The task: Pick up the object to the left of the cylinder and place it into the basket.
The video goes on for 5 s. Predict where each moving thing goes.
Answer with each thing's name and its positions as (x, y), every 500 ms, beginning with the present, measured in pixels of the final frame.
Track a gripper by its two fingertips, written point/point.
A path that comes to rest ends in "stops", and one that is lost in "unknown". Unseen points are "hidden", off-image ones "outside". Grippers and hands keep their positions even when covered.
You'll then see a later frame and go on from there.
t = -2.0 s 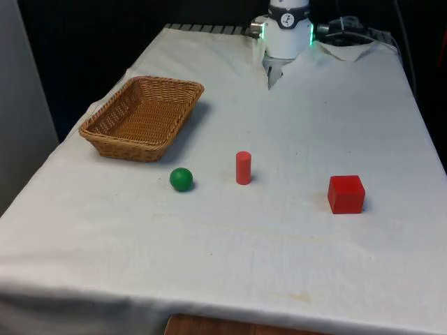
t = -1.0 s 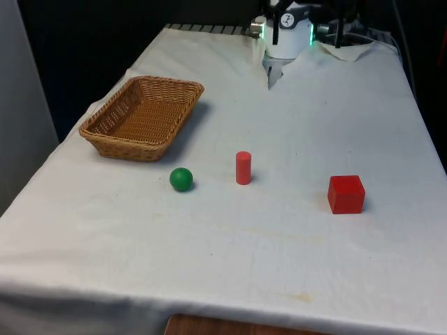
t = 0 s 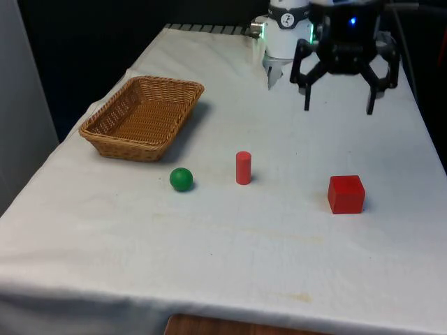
red cube: (346, 195) (346, 195) (346, 195) (346, 195) (346, 195) (346, 195) (343, 191) (342, 174) (336, 152) (330, 128) (321, 122)
black two-finger gripper: (307, 110)/(369, 114) (316, 140)/(376, 145) (321, 162)/(379, 165) (325, 182)/(381, 185) (316, 186)/(369, 188) (320, 198)/(365, 200) (326, 199)/(359, 200) (324, 182)/(358, 183) (318, 159)/(353, 161) (311, 135)/(347, 137) (303, 129)/(338, 131)

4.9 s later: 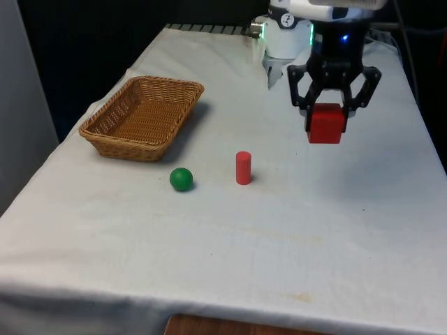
red cube: (325, 124) (301, 114) (279, 106) (252, 102) (225, 99) (197, 95) (173, 93) (153, 89) (145, 95) (141, 105) (138, 112)
black two-finger gripper: (307, 131)/(344, 133) (284, 121)/(318, 122) (262, 114)/(294, 114) (235, 109)/(267, 111) (209, 105)/(239, 107) (183, 102)/(212, 104) (158, 99)/(187, 102) (138, 95)/(167, 98) (131, 100)/(159, 104) (127, 109)/(155, 112) (124, 115)/(152, 119)

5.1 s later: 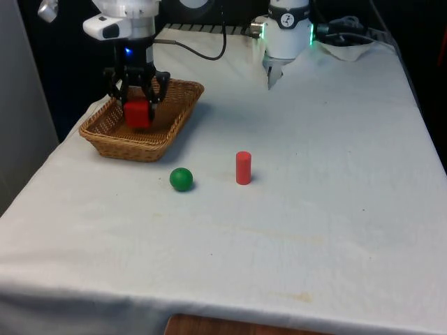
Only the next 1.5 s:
red cube: (138, 112) (144, 121) stops
black two-finger gripper: (124, 115)/(152, 119) (117, 110)/(160, 115) (117, 107)/(161, 112) (121, 105)/(168, 109)

